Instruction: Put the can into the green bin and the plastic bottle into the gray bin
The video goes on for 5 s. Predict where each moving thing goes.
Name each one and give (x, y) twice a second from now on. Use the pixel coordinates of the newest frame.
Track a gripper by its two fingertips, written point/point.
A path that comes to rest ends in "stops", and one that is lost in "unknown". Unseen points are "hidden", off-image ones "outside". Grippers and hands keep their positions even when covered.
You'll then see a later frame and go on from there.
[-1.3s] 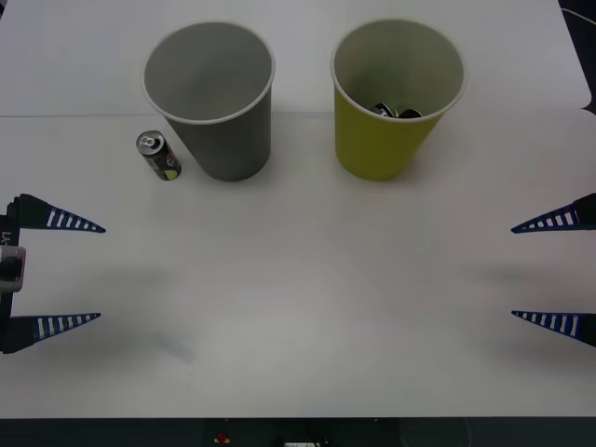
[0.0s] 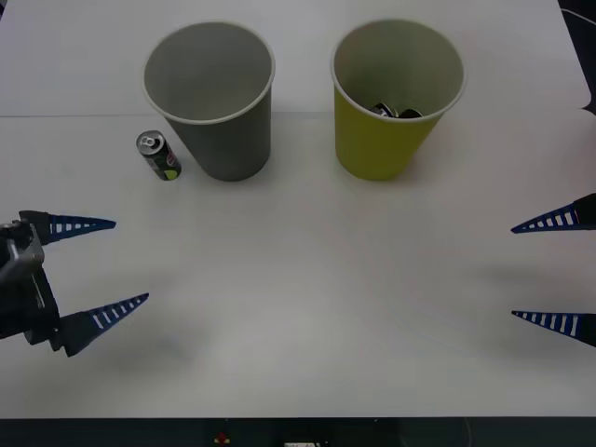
robot's left gripper: (145, 293)/(112, 229) (160, 266)/(114, 226) (165, 252)/(113, 227) (169, 247)/(110, 234) (165, 241)/(108, 231) (170, 229)/(119, 216) (170, 210)/(120, 193) (168, 193)/(118, 175) (174, 181)/(123, 165) (180, 169)/(130, 156) (182, 156)/(132, 145)

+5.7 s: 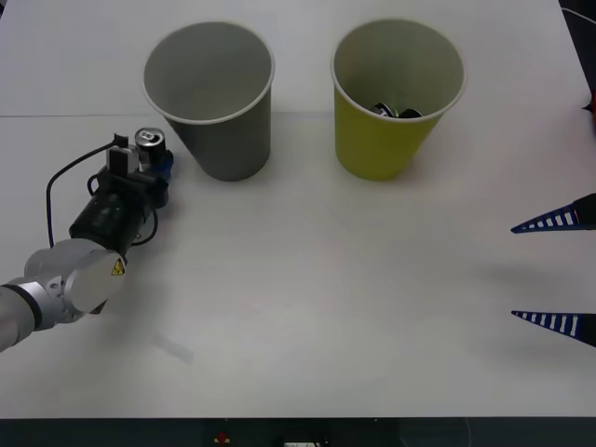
black Pepsi can: (155, 154) (140, 157) (125, 160) (116, 171) (108, 183) (112, 174) (140, 147) (229, 105) (304, 69) (366, 42) (392, 41)
robot's left gripper: (161, 152)/(153, 150) (152, 149)/(149, 148) (134, 155)/(131, 154) (119, 166)/(116, 165) (122, 183)/(120, 181) (128, 184)/(126, 183) (156, 153)/(154, 151) (248, 108)/(246, 107) (323, 70)/(321, 68) (381, 42)/(378, 41) (409, 41)/(406, 39)

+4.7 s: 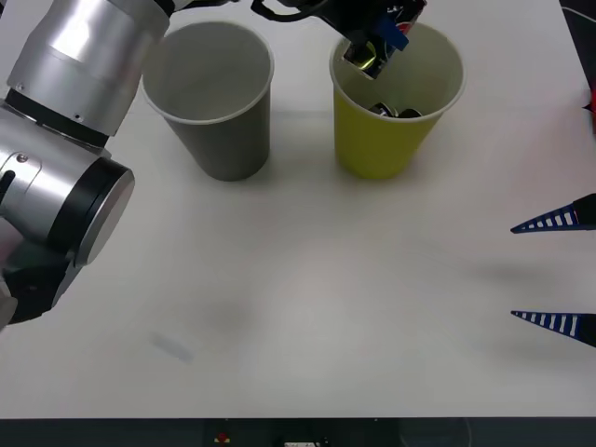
black Pepsi can: (386, 34) (395, 45) (391, 76) (379, 107) stops
robot's left gripper: (393, 33)/(390, 31) (408, 47)/(405, 45) (415, 62)/(394, 42) (421, 53)/(376, 9) (349, 38)/outside (296, 87)/(277, 29) (263, 149)/(250, 82) (228, 220)/(218, 147) (202, 267)/(196, 190) (171, 285)/(168, 209) (141, 297)/(139, 220)

